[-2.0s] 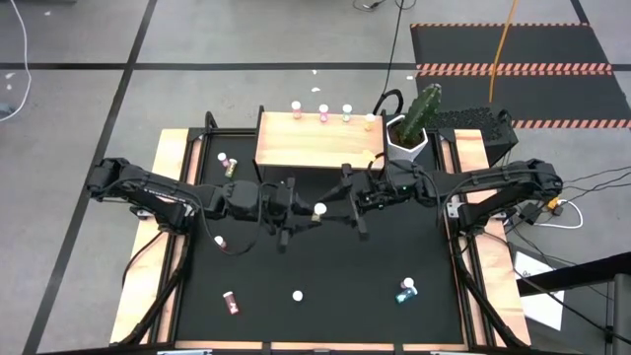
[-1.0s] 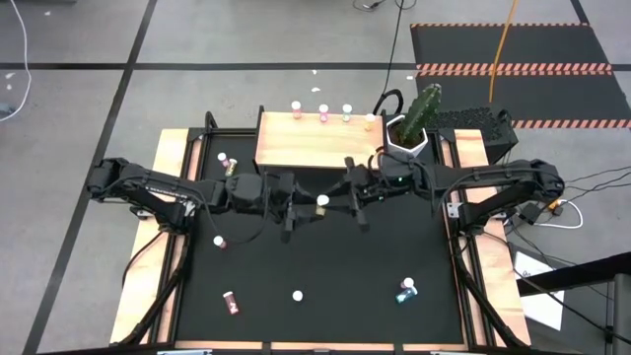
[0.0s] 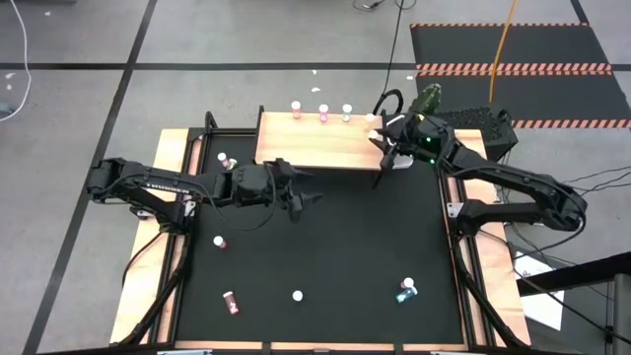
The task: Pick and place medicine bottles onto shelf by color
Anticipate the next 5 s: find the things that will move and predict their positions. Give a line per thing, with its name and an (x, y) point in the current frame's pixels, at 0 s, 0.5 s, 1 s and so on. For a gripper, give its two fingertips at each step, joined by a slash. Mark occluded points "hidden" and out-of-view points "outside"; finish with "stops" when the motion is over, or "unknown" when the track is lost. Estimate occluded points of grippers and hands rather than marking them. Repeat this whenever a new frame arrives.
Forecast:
left gripper: (314, 175)/(324, 195) (309, 167)/(322, 183) (311, 162)/(322, 178) (312, 161)/(321, 178) (305, 166)/(314, 184) (265, 176)/(275, 194) (239, 193)/(249, 207) (230, 204)/(241, 215) (226, 205)/(238, 214) (237, 227)/(246, 247) (242, 255)/(246, 275)
right gripper: (373, 129)/(368, 139) (370, 127)/(365, 136) (371, 126)/(366, 136) (371, 122)/(364, 134) (367, 124)/(361, 138) (344, 174)/(341, 193) (326, 220)/(320, 240) (323, 243)/(317, 260) (327, 256)/(322, 271) (353, 248)/(350, 258) (367, 266)/(361, 284)

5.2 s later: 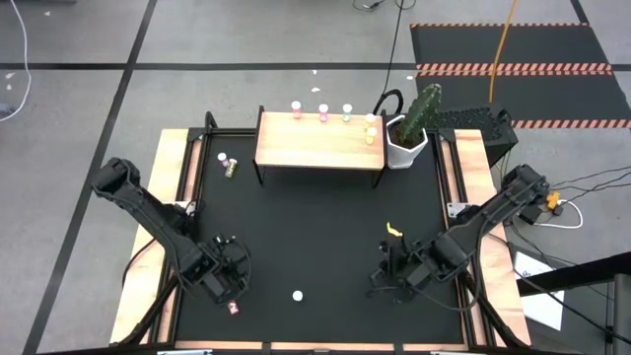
blue medicine bottle: hidden hidden hidden hidden hidden hidden hidden (417, 293) (415, 292) (411, 291) (404, 267)
left gripper: (244, 266)/(246, 286) (256, 262)/(251, 279) (279, 264)/(266, 284) (278, 268)/(264, 287) (277, 270)/(263, 288) (277, 271)/(262, 289) (277, 271)/(262, 289) (277, 271)/(262, 289) (278, 269)/(264, 287) (279, 266)/(267, 284) (290, 251)/(286, 271)
right gripper: (373, 273)/(366, 294) (396, 299)/(385, 317) (373, 286)/(367, 303) (375, 287)/(365, 300) (383, 286)/(373, 300) (396, 287)/(388, 301) (400, 279)/(391, 292) (398, 276)/(389, 287) (398, 276)/(390, 286) (400, 277)/(393, 285) (399, 256)/(395, 266)

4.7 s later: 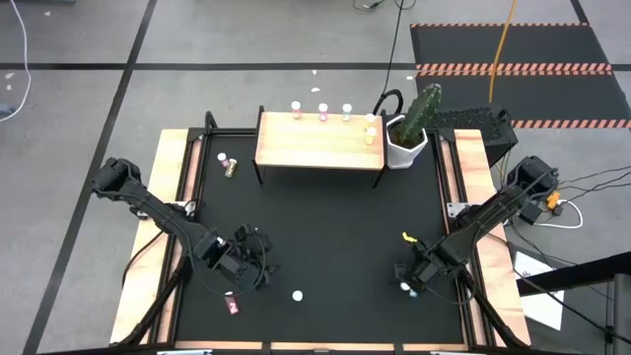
blue medicine bottle: (409, 290) (401, 251) (379, 211) (360, 171) (349, 136) (341, 123) (341, 127) stops
left gripper: (280, 265)/(268, 283) (297, 242)/(298, 263) (320, 202)/(324, 224) (330, 179)/(335, 197) (320, 167)/(327, 182) (300, 148)/(309, 163) (291, 139)/(302, 155) (290, 140)/(301, 155) (290, 141)/(301, 156) (290, 143)/(301, 157) (294, 153)/(305, 166)
right gripper: (400, 277)/(394, 285) (399, 242)/(395, 253) (380, 202)/(376, 214) (359, 160)/(354, 171) (347, 126)/(340, 135) (340, 114)/(333, 122) (341, 118)/(334, 126) (341, 118)/(335, 126) (343, 117)/(336, 125) (350, 118)/(342, 131) (365, 156)/(360, 172)

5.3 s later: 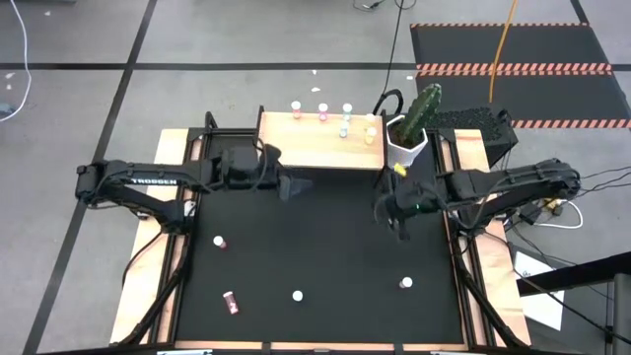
pink medicine bottle: (405, 283) (405, 283) (405, 283) (405, 283) (404, 282) (387, 253) (359, 204) (331, 155) (326, 123) (326, 124) (324, 135)
left gripper: (304, 170)/(314, 183) (309, 176)/(313, 195) (304, 201)/(305, 222) (296, 202)/(300, 222) (293, 202)/(300, 220) (293, 197)/(300, 212) (292, 186)/(300, 199) (292, 176)/(301, 185) (285, 161)/(296, 173) (282, 141)/(295, 154) (296, 130)/(308, 149)
right gripper: (378, 197)/(376, 215) (392, 235)/(390, 249) (401, 265)/(398, 281) (401, 273)/(398, 287) (400, 274)/(398, 286) (383, 245)/(382, 256) (357, 196)/(354, 207) (330, 146)/(326, 158) (324, 116)/(326, 129) (324, 118)/(326, 130) (320, 128)/(324, 138)

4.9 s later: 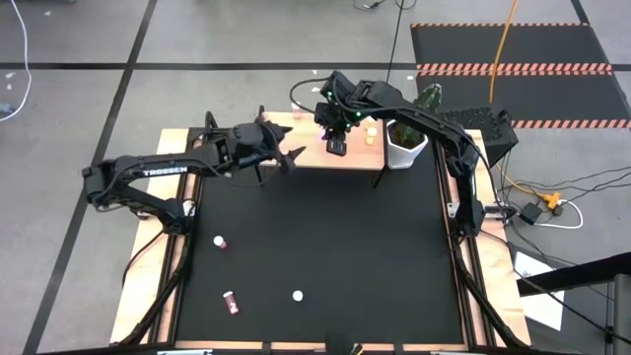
pink medicine bottle: (324, 133) (320, 140) (312, 142) (312, 140) (312, 137) (314, 137) (317, 140) (319, 141) (319, 138) (321, 134) (322, 131)
left gripper: (293, 128)/(306, 147) (308, 135)/(318, 156) (312, 135)/(318, 149) (313, 134)/(321, 145) (315, 132)/(323, 141) (317, 133)/(325, 141) (319, 139)/(327, 147) (320, 141)/(328, 151) (316, 138)/(324, 149) (298, 127)/(309, 142) (281, 116)/(294, 134)
right gripper: (321, 126)/(324, 137) (317, 133)/(321, 142) (315, 133)/(315, 144) (316, 123)/(317, 138) (316, 113)/(319, 133) (316, 112)/(319, 133) (314, 127)/(319, 143) (314, 134)/(319, 148) (315, 132)/(317, 144) (318, 126)/(317, 138) (321, 121)/(317, 133)

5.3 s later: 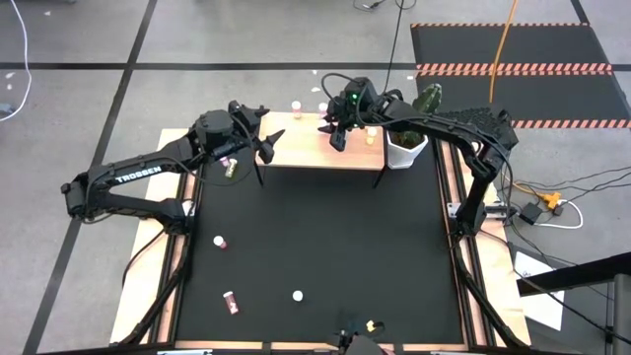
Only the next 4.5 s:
left gripper: (270, 109)/(285, 129) (270, 109)/(285, 129) (269, 109)/(284, 129) (273, 109)/(289, 127) (300, 115)/(314, 127) (321, 121)/(331, 132) stops
right gripper: (322, 117)/(317, 129) (321, 117)/(317, 129) (322, 110)/(318, 124) (330, 97)/(325, 113) (353, 99)/(344, 114) (395, 99)/(384, 114) (403, 101)/(391, 115) stops

